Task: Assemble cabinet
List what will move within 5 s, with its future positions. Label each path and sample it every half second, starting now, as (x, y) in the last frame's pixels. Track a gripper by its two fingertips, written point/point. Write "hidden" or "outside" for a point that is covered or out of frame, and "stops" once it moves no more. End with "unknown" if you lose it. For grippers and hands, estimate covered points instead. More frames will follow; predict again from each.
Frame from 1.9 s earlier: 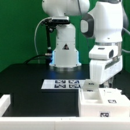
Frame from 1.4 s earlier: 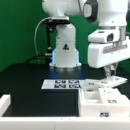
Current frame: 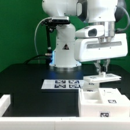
white cabinet door: (102, 78) (98, 78) (97, 77) (96, 77) (99, 76) (95, 76) (93, 78) (88, 80) (86, 81) (87, 82) (88, 82)
gripper: (101, 72)/(103, 71) (98, 72)/(99, 71) (95, 70)/(96, 70) (95, 70)/(96, 70) (99, 70)/(99, 70) (94, 69)/(94, 69) (91, 71)/(91, 71) (86, 73)/(86, 73) (85, 74)/(85, 75) (85, 74)/(86, 75) (86, 74)/(86, 75)

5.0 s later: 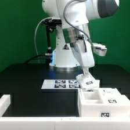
white cabinet door: (88, 82) (86, 82) (87, 81) (88, 82) (86, 82) (83, 82) (83, 82) stops
gripper: (86, 74)/(86, 75) (84, 75)/(84, 75) (85, 74)/(85, 74) (87, 75)/(87, 75) (82, 75)/(82, 75) (81, 75)/(81, 75) (80, 76)/(80, 76) stops

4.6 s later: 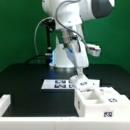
white cabinet door: (82, 82) (82, 82) (84, 85) (85, 86) (85, 86) stops
gripper: (80, 75)/(80, 76) (80, 75)/(80, 76) (82, 76)/(82, 76) (82, 77)/(82, 78) (83, 78)/(83, 78) (84, 79)/(84, 79) (83, 79)/(83, 79) (83, 77)/(83, 77) (83, 77)/(88, 83) (83, 78)/(89, 86) (84, 79)/(88, 85)

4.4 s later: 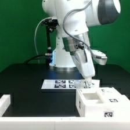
white cabinet door: (86, 86) (86, 86) (86, 86) (87, 87) (89, 90) (90, 91) (95, 95) (96, 96) stops
white cabinet body: (102, 103) (102, 103) (102, 103) (103, 103) (104, 103) (104, 103) (105, 103) stops
gripper: (83, 78)/(89, 86) (84, 79)/(88, 85) (85, 81)/(87, 83) (88, 83)/(89, 83) (90, 84)/(90, 85) (91, 86)/(92, 86) (96, 91)/(97, 91) (98, 92)/(99, 92) (99, 92)/(99, 93) (99, 80)/(105, 85) (99, 79)/(106, 86)

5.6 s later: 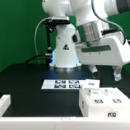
white cabinet door: (96, 97) (96, 97) (96, 97) (96, 97) (95, 97) (95, 97) (95, 97) (95, 97) (97, 92) (97, 89) (96, 87)
white cabinet body: (105, 103) (105, 103) (105, 103) (105, 103) (105, 104) (104, 104) (104, 104) (104, 104) (106, 100) (106, 96) (106, 92)
gripper: (97, 78)/(115, 79) (93, 80)/(118, 78) (87, 80)/(113, 77) (84, 86)/(108, 84) (76, 91)/(101, 92) (80, 101)/(104, 101) (85, 101)/(110, 100) (92, 101)/(103, 100) (98, 92)/(105, 91) (104, 88)/(104, 88) (103, 74)/(103, 74)

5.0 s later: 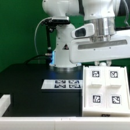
white cabinet door: (96, 87) (96, 87) (97, 88) (99, 89) (98, 87) (99, 89) (97, 87) (99, 95) (101, 100) stops
white cabinet body: (106, 92) (106, 92) (107, 92) (107, 92) (105, 91) (107, 92) (106, 91) (108, 95) (110, 98) stops
gripper: (103, 74)/(103, 74) (103, 72)/(103, 72) (104, 69)/(105, 69) (105, 69)/(105, 69) (100, 67)/(100, 67) (103, 66)/(103, 66) (103, 69)/(103, 69) (103, 65)/(103, 65) (105, 68)/(105, 68) (106, 68)/(106, 68) (90, 71)/(103, 71)

